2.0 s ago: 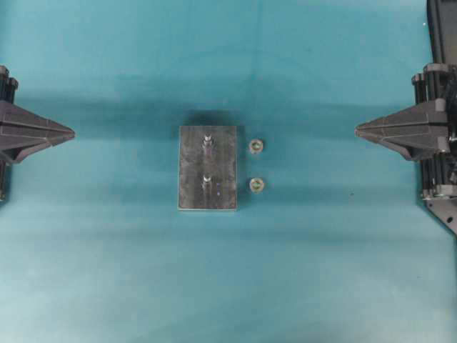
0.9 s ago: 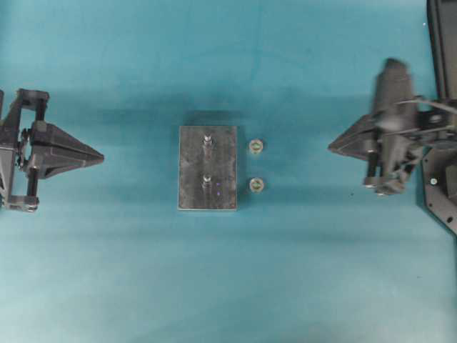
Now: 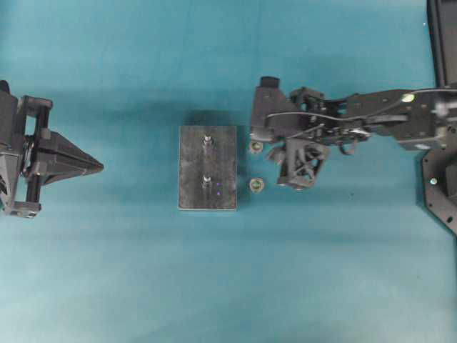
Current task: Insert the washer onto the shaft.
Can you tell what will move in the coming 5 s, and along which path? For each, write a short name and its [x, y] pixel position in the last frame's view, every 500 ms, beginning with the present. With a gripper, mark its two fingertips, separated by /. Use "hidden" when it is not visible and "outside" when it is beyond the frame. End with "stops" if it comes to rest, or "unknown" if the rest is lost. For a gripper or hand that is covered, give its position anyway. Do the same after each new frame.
metal washer: [256, 146] [256, 146] [256, 146] [256, 149] [250, 149] [228, 139] [211, 132] [207, 134] [207, 138] [208, 140] [208, 141]
robot's left gripper: [98, 161]/[98, 163] [98, 161]/[98, 163] [97, 161]/[97, 163] [95, 162]/[95, 164] [90, 160]/[90, 162] stops
robot's right gripper: [268, 159]/[272, 138] [254, 165]/[259, 130] [253, 159]/[259, 128] [257, 157]/[259, 143] [253, 157]/[255, 143] [229, 143]/[230, 127] [211, 136]/[212, 120] [208, 140]/[210, 124] [209, 142]/[210, 126] [204, 153]/[207, 110] [214, 153]/[217, 110]

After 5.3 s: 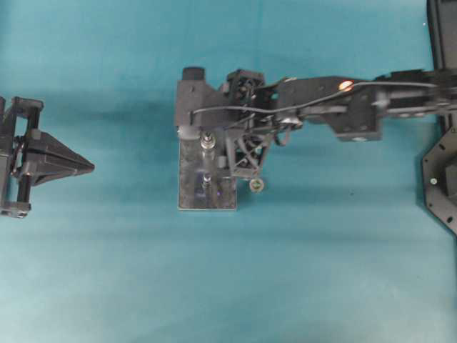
metal washer: [256, 184] [256, 184] [256, 184] [256, 184] [256, 184] [256, 184] [250, 183] [234, 180] [218, 178] [207, 177] [206, 180]
robot's right gripper: [217, 157]/[220, 115] [208, 160]/[209, 132] [205, 143]/[208, 122] [208, 153]/[211, 129] [243, 177]/[245, 139] [255, 206]/[258, 170] [258, 201]/[260, 182] [254, 187]/[255, 172] [215, 177]/[217, 160] [211, 185]/[212, 169] [209, 186]/[210, 170]

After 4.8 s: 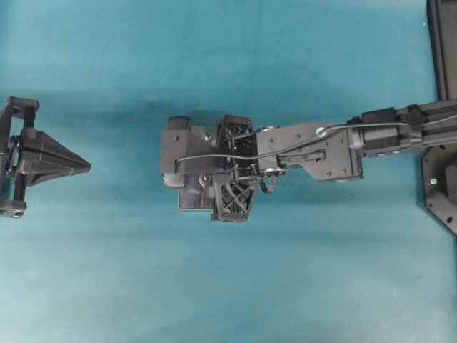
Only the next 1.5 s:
robot's right gripper: [209, 186]/[210, 170] [202, 200]/[204, 159] [206, 207]/[207, 171] [206, 187]/[208, 154]

